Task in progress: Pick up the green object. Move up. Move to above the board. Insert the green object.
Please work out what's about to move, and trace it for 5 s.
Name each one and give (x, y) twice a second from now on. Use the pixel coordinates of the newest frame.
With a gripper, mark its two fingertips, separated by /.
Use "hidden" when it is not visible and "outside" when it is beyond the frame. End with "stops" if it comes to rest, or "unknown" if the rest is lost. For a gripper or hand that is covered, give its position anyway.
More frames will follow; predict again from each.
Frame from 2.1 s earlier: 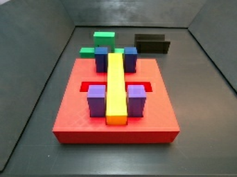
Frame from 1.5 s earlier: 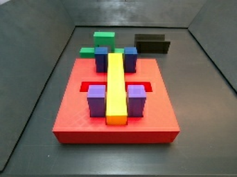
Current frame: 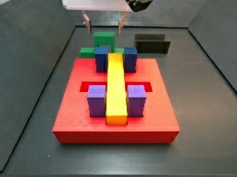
green arch-shaped block: (104, 47) (104, 47) (104, 47) (102, 46) (101, 46) (102, 45) (103, 45) (103, 19) (102, 3) hidden (120, 2)
gripper: (118, 34)/(91, 34) (115, 40)/(89, 39) (114, 44)/(89, 42) (107, 42)/(96, 41) (108, 43)/(96, 42) (109, 42)/(98, 42) (110, 41)/(99, 41) (111, 19)/(97, 18) outside outside outside

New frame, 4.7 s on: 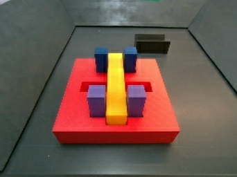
green arch-shaped block: (122, 0) (119, 3) (120, 28) (119, 49) (115, 61) (116, 67) (116, 67) (115, 69) (116, 71) (118, 71) (116, 71)
gripper: outside outside (133, 16)/(111, 15) (128, 35)/(107, 35) (124, 53)/(105, 54) (126, 55)/(107, 56) (126, 56)/(107, 57) (123, 59)/(104, 59) (123, 60)/(105, 60) (127, 62)/(108, 62) (123, 61)/(105, 61)

